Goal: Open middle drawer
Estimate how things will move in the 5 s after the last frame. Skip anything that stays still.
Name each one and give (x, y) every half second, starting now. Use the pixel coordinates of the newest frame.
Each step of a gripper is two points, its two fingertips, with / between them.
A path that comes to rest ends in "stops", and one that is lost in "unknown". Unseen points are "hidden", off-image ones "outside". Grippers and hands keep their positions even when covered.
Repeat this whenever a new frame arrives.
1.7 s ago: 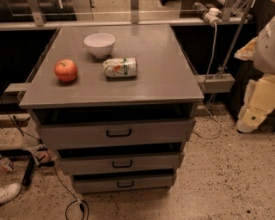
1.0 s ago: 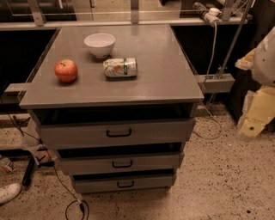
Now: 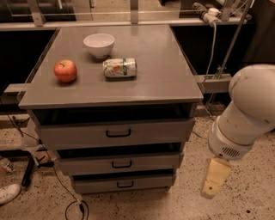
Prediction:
robot gripper: (207, 196)/(212, 128) (198, 203)/(205, 137) (190, 209)/(199, 146) (171, 214)/(181, 159) (167, 214)/(177, 162) (162, 211)/(173, 161) (152, 203)/(164, 160) (145, 198)/(157, 160) (144, 198)/(156, 160) (144, 196)/(156, 160) (144, 190)/(157, 158)

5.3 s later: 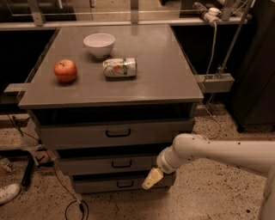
gray drawer with black handle: (121, 161) (121, 161) (121, 161) (121, 161) (121, 162) (121, 163) (121, 165) (121, 167) (121, 169) stops
robot gripper: (145, 187)/(158, 157) (146, 182)/(158, 154) (145, 180)/(157, 153) (145, 180)/(157, 153) (146, 182)/(158, 155) (147, 184)/(159, 157) (148, 185)/(159, 159) (149, 191)/(162, 164) (152, 194)/(165, 166) (152, 196)/(166, 168) (153, 196)/(166, 169)

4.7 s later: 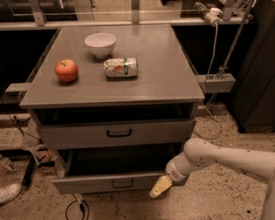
gray drawer with black handle: (121, 171) (121, 171) (121, 172) (121, 173) (121, 174) (121, 176) (121, 178) (121, 178) (121, 180) (121, 184) (121, 187)
robot gripper: (152, 196)/(166, 168) (153, 197)/(166, 169) (150, 195)/(163, 171) (149, 200)/(159, 174) (150, 206)/(160, 177) (152, 211)/(162, 181) (154, 217)/(164, 185) (151, 217)/(160, 184) (154, 218)/(163, 191) (161, 218)/(169, 201) (168, 218)/(176, 212)

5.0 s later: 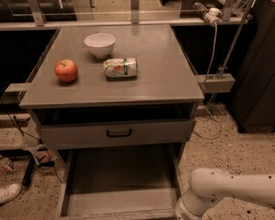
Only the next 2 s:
robot gripper: (168, 218)/(176, 212) (167, 218)/(176, 210) (169, 218)/(177, 212) (171, 218)/(180, 216) (174, 218)/(183, 218)

